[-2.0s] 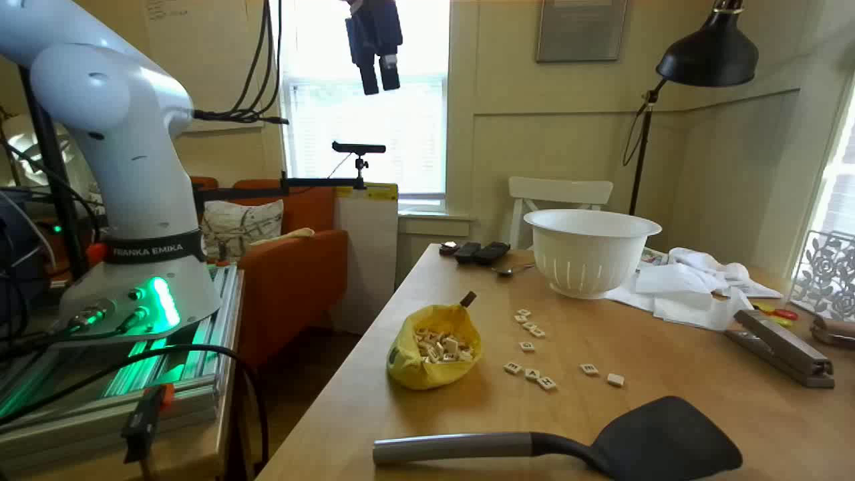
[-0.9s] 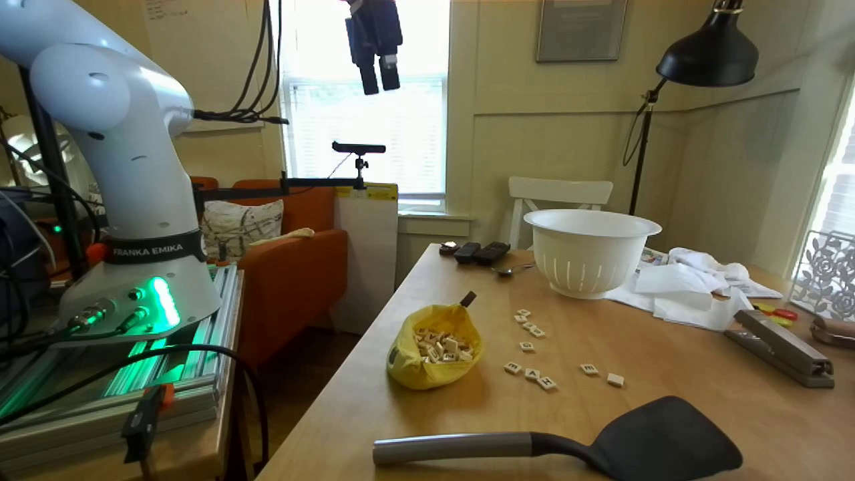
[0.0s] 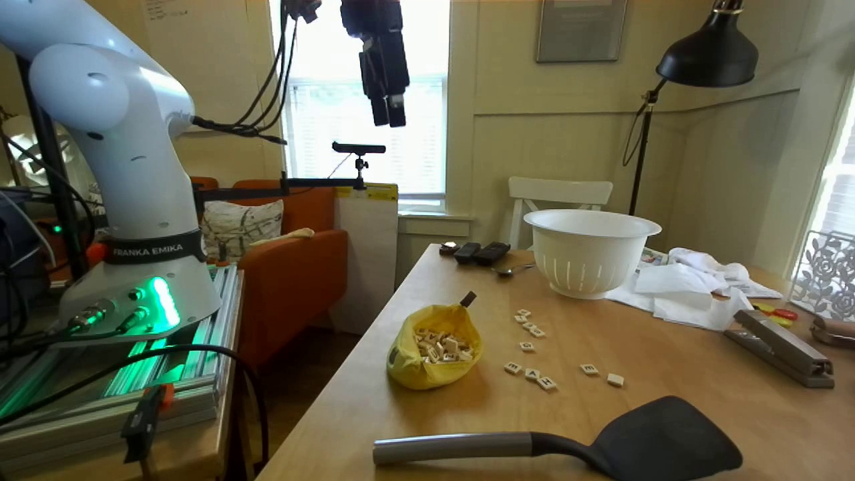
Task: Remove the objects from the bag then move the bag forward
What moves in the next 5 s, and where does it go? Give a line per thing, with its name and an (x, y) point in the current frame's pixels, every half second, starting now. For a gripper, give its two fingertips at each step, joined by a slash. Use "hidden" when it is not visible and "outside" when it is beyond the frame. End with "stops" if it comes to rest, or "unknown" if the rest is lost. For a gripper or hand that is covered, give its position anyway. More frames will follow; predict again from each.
gripper: (399, 124)/(384, 124) (436, 209)/(426, 199) (455, 278)/(463, 257) (458, 299)/(470, 276) (424, 331)/(440, 307) (428, 343)/(441, 317) (432, 346)/(442, 318) (442, 359)/(447, 333) (442, 370)/(446, 350) (445, 366)/(445, 358) (445, 345)/(446, 338)

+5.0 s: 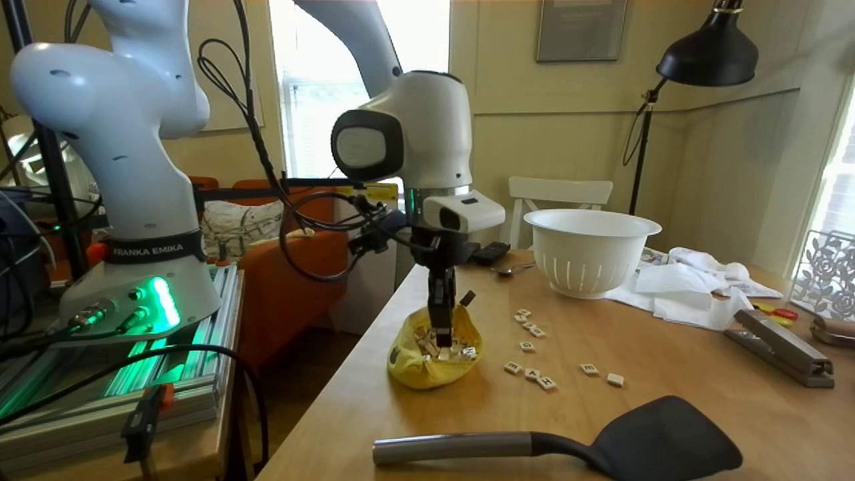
cream letter tile: hidden hidden hidden hidden hidden hidden hidden hidden (560, 397) (522, 386) (521, 387)
gripper: (445, 345)/(446, 338) (485, 296)/(485, 291) (525, 304)/(524, 299) (554, 351)/(552, 345) (561, 372)/(559, 365) (566, 380)/(561, 362) (574, 372)/(565, 343) (583, 363)/(567, 337) (565, 371)/(546, 346) (553, 373)/(533, 347) (544, 368)/(526, 342)

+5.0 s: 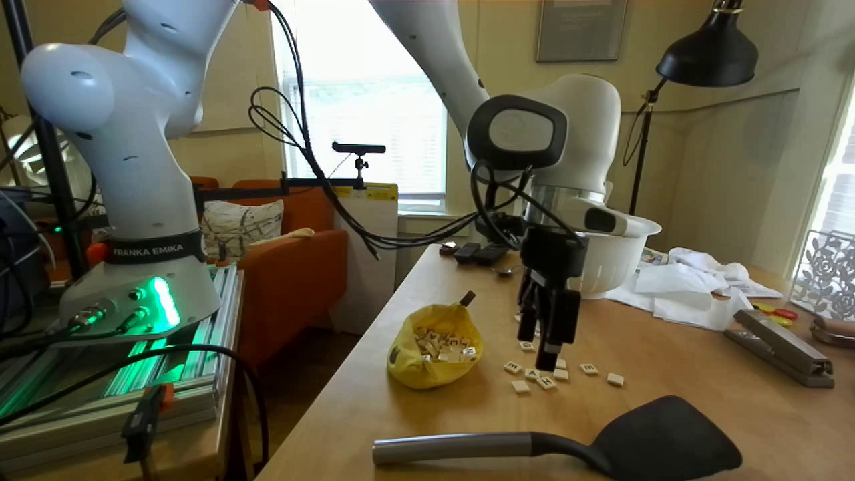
gripper: (544, 368)/(526, 342) (572, 356)/(555, 328) (567, 371)/(555, 343) (564, 378)/(557, 357) (559, 377)/(553, 356) (558, 368)/(555, 359) (562, 366)/(560, 357) (588, 365)/(582, 358) (604, 375)/(594, 372) (597, 383)/(586, 384) (603, 381)/(572, 388)

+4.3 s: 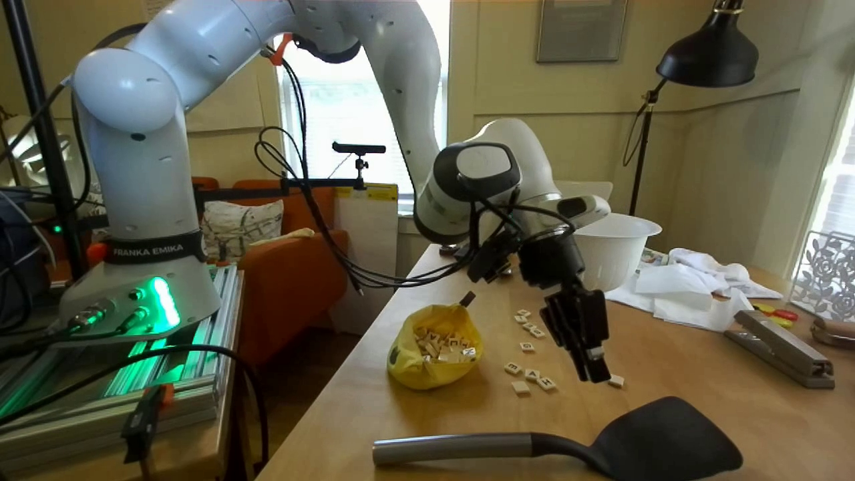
cream letter tile: hidden hidden hidden (559, 379) (534, 379) (494, 371) (480, 362) stops
cream letter tile: (521, 387) (521, 387) (521, 387) (521, 387) (515, 386) (477, 379) stops
cream letter tile: (546, 382) (546, 382) (545, 382) (545, 382) hidden (516, 374) stops
gripper: (601, 376)/(591, 375) (599, 387)/(578, 390) (605, 372)/(564, 383) (601, 373)/(559, 385) (576, 382)/(533, 387) (527, 390)/(486, 378) (510, 389)/(476, 365) (539, 367)/(504, 344) (551, 370)/(516, 349) (520, 390)/(490, 367) (485, 373)/(470, 348)

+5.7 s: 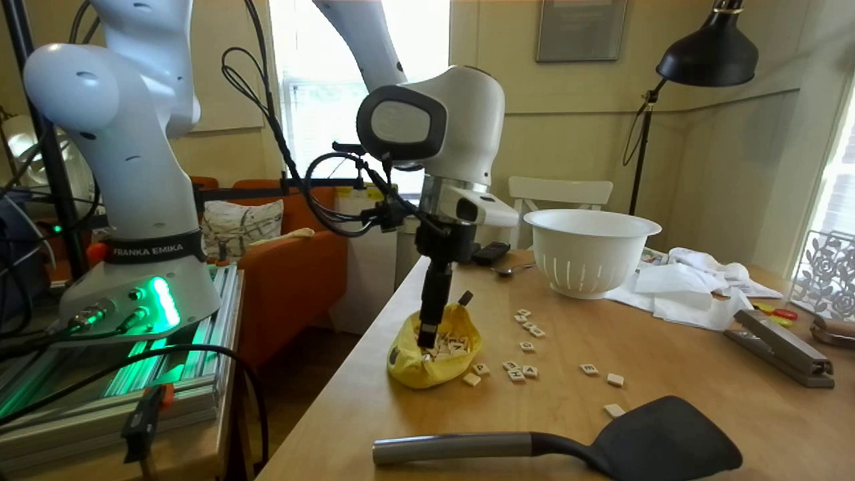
yellow fabric bag: (433, 346) (433, 346) (433, 346) (434, 348) (438, 348) (454, 342) (469, 336) (479, 331) (484, 326) (494, 317) (510, 306)
gripper: (427, 345)/(432, 321) (441, 331)/(446, 307) (440, 345)/(447, 320) (443, 367)/(448, 341) (447, 374)/(449, 361) (449, 352)/(449, 347) (468, 324)/(468, 320) (486, 307)/(486, 303) (486, 306)/(486, 302) (498, 293)/(498, 290) (514, 278)/(514, 275)

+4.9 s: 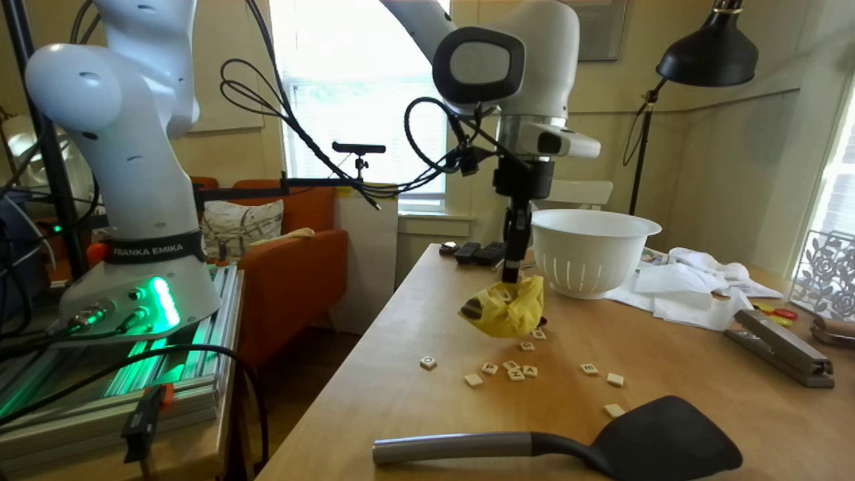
yellow fabric bag: (505, 309) (523, 299) (539, 295) (566, 297) (604, 318) (636, 336) (649, 347) stops
gripper: (509, 282)/(509, 278) (526, 272)/(525, 268) (543, 268)/(542, 265) (570, 269)/(569, 265) (613, 286)/(611, 281) (654, 322)/(651, 317) (673, 341)/(668, 331) (688, 325)/(673, 302) (699, 317)/(675, 294) (654, 344)/(627, 318) (571, 360)/(551, 328)

